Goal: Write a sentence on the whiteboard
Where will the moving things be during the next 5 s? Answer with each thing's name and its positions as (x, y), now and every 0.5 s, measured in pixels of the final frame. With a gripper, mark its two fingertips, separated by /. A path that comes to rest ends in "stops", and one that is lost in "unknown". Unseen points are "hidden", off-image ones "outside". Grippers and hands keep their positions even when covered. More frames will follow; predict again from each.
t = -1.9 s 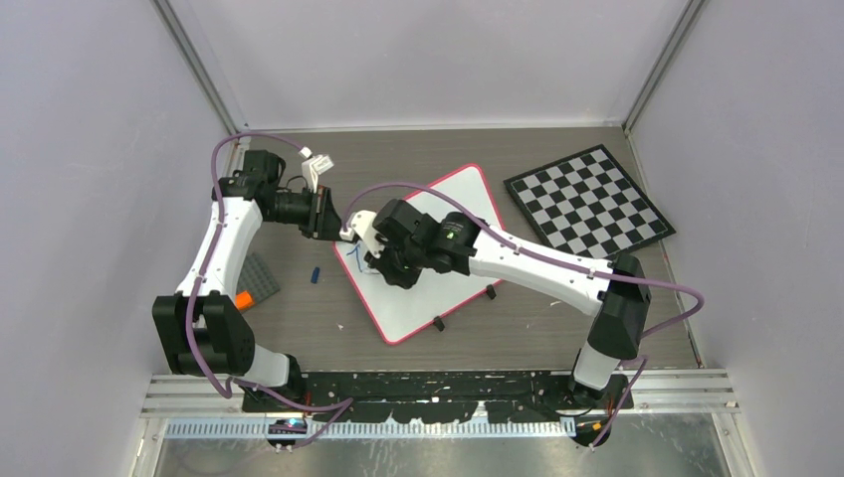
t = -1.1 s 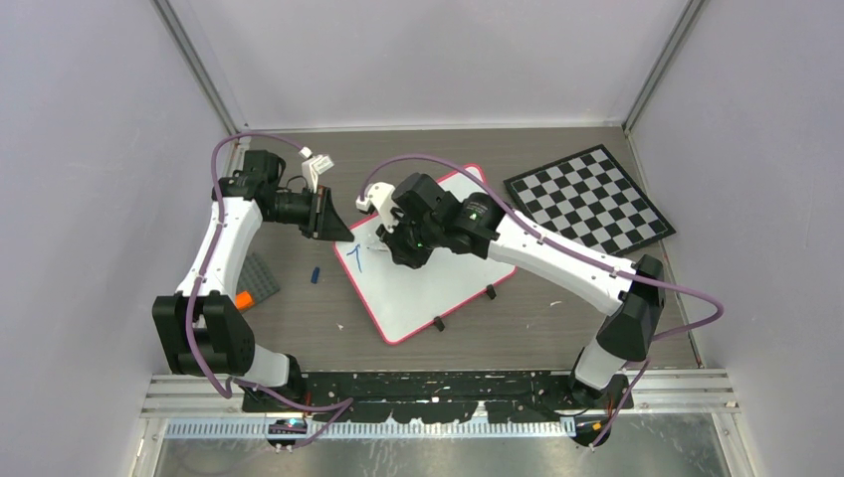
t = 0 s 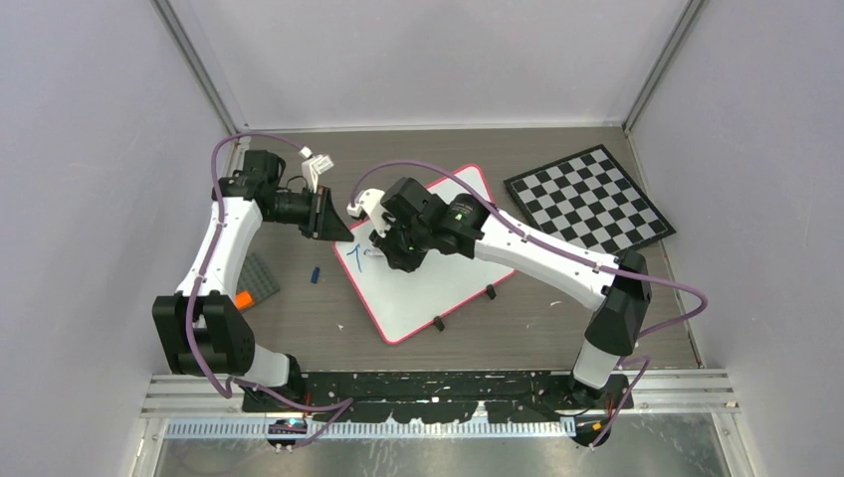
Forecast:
whiteboard marker: (388, 257) (391, 263) (396, 260) (398, 254) (395, 254) (398, 254) (403, 251) (402, 250) (401, 253) (404, 258) (408, 248)
robot's right gripper: (394, 263)/(396, 259) (400, 272)/(401, 269) (404, 268)/(406, 264) (402, 258)/(404, 254) (396, 259)/(398, 256) (405, 263)/(407, 260) (410, 256)/(412, 253) (407, 254)/(409, 251) (406, 259)/(408, 255) (408, 264)/(410, 261) (413, 257)/(415, 253)

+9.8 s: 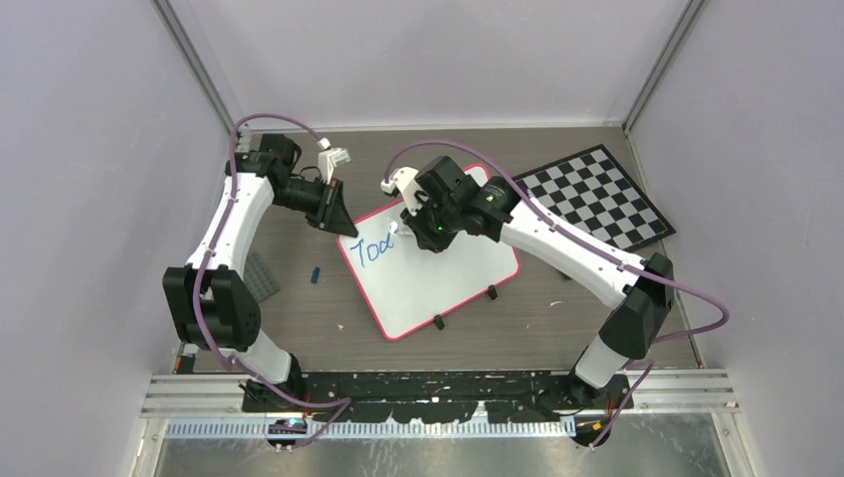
whiteboard marker: (419, 237) (419, 245) (422, 243) (426, 232) (426, 233) (427, 238) (430, 237) (433, 235) (435, 231) stops
robot's right gripper: (423, 244)/(425, 241) (423, 253)/(425, 249) (427, 251)/(429, 248) (429, 239)/(432, 236) (429, 241)/(432, 238) (431, 246)/(433, 243) (433, 243)/(435, 240) (435, 239)/(437, 236) (440, 244)/(442, 241) (441, 229)/(443, 226) (441, 233)/(443, 230)

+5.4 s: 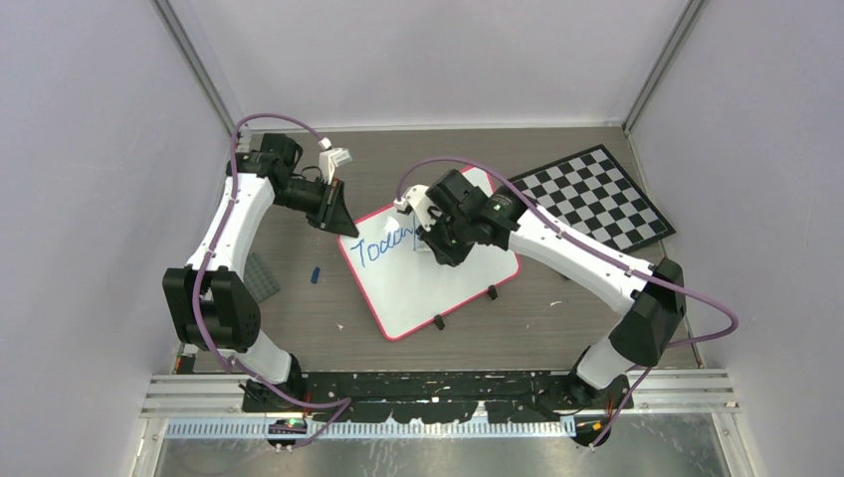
whiteboard marker: (439, 250) (430, 240) (447, 217) (445, 218) (448, 220) (453, 221) (451, 220) (446, 225) (451, 232) stops
robot's right gripper: (441, 259)/(443, 256) (428, 247)/(430, 244) (448, 225)/(451, 222) (446, 225)/(449, 222) (443, 235)/(446, 231) (456, 230)/(458, 227) (453, 229)/(456, 226) (448, 233)/(450, 230) (456, 238)/(458, 235) (456, 248)/(459, 245) (446, 249)/(449, 246)

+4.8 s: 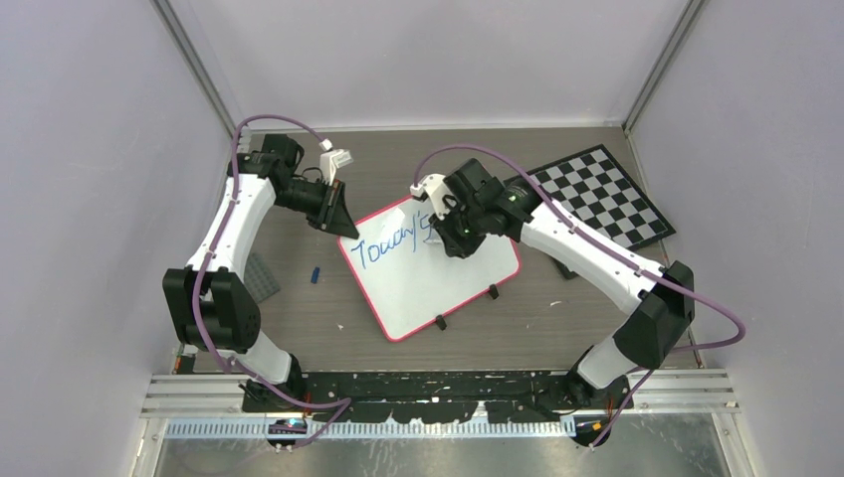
whiteboard marker: (448, 242) (458, 230) (469, 217) (470, 218) (468, 223) (465, 229) (470, 228) (474, 219) (477, 221) (480, 227) (462, 255)
robot's right gripper: (451, 251)/(453, 248) (451, 243)/(453, 240) (471, 226)/(473, 223) (471, 228)/(474, 225) (468, 227)/(470, 225) (464, 236)/(466, 233) (469, 241)/(472, 238) (476, 225)/(478, 222) (476, 230)/(478, 227) (481, 236)/(484, 233) (469, 247)/(472, 244)

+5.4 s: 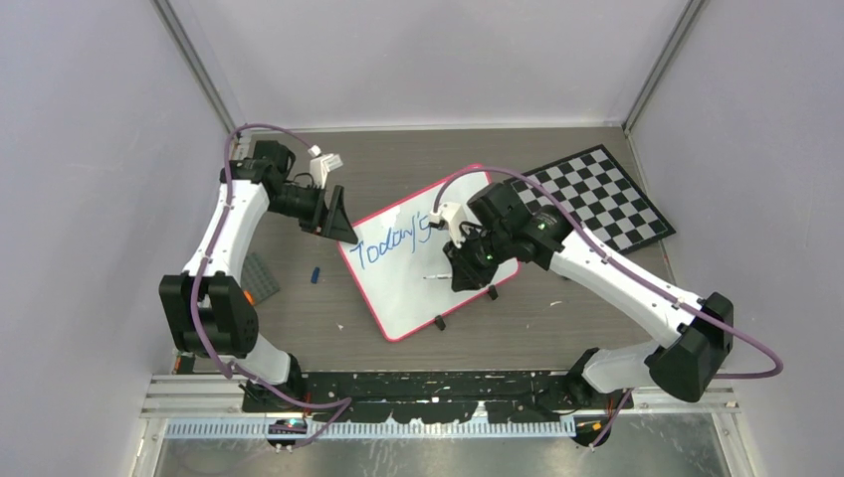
whiteboard marker: (448, 277) (447, 278) (447, 277) (445, 278) (433, 286) (430, 288) (429, 290) (433, 292) (436, 292) stops
robot's right gripper: (456, 285)/(457, 283) (454, 288)/(456, 285) (454, 288)/(456, 285) (450, 286)/(452, 283) (440, 293)/(441, 290) (436, 290)/(438, 287) (433, 296)/(435, 292) (437, 299)/(439, 295) (441, 295)/(443, 291) (441, 292)/(443, 288) (446, 299)/(447, 295)

